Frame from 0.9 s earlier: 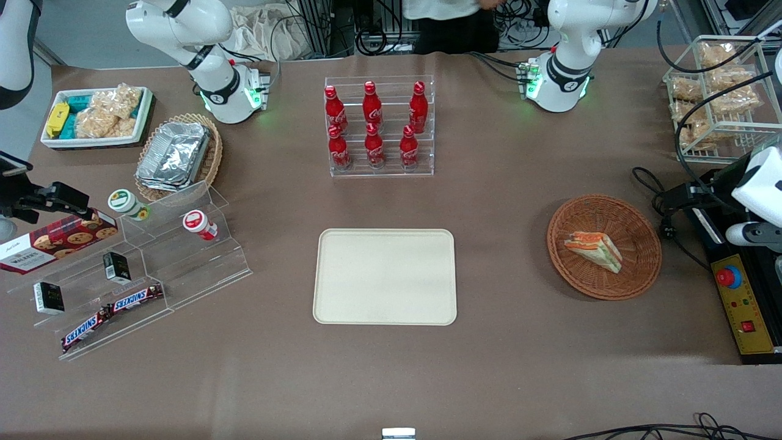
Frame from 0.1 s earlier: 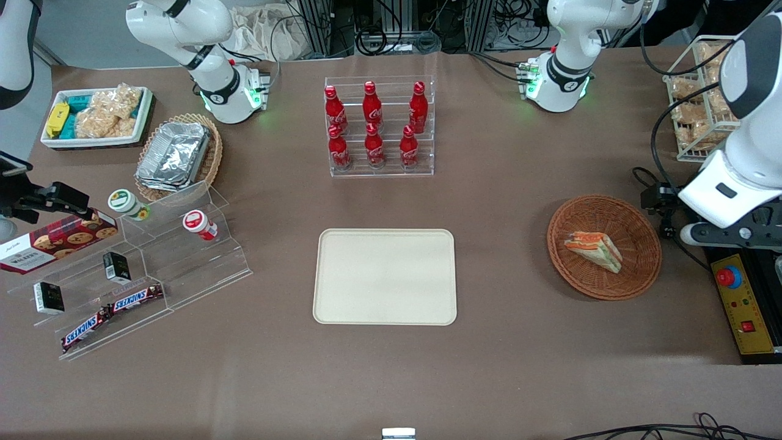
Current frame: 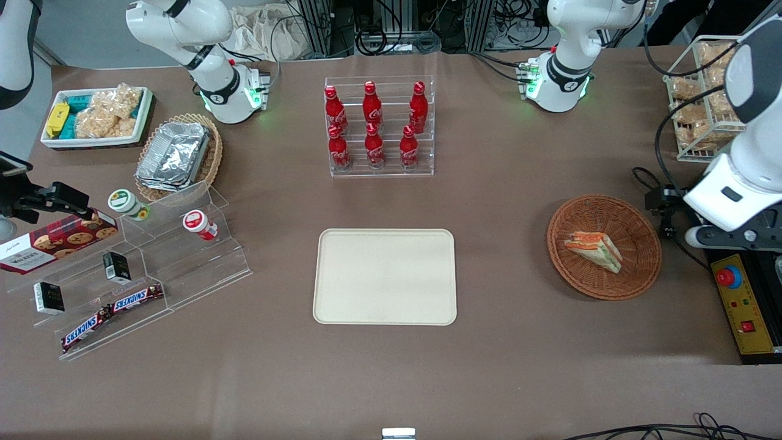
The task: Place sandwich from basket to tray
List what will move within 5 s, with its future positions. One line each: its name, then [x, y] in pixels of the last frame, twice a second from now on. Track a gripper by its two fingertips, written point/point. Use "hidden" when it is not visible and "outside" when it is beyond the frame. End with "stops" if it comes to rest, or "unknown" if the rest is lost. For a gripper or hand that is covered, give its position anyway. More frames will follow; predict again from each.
wrapped triangular sandwich: [595, 249] [595, 249] [595, 249] [595, 249] [595, 249] [596, 248] [605, 239] [622, 230] [520, 232] hidden [434, 279]
gripper: [653, 217]/[708, 218] [660, 221]/[703, 219] [631, 243]/[669, 236] [608, 272]/[630, 249] [598, 268]/[616, 244] [598, 262]/[608, 248] [613, 249]/[618, 244] [623, 239]/[629, 235] [505, 246]/[512, 245] [440, 270]/[446, 271] [432, 281]/[439, 281]

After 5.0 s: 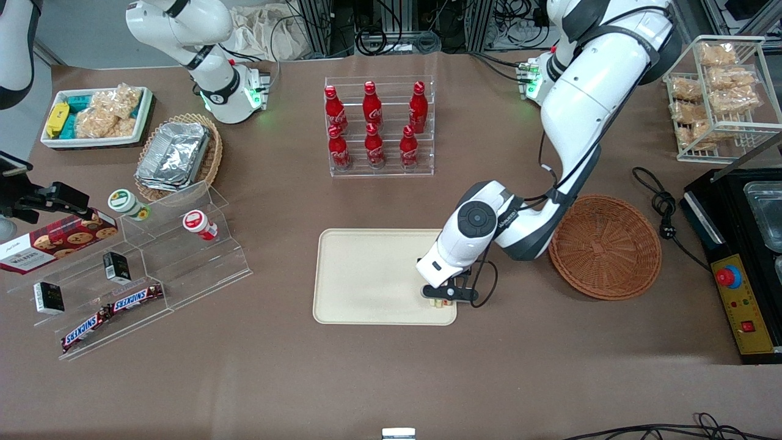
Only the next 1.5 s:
gripper: [432, 281]/[439, 281] [425, 280]/[453, 282] [477, 266]/[519, 263] [556, 244]/[605, 242]

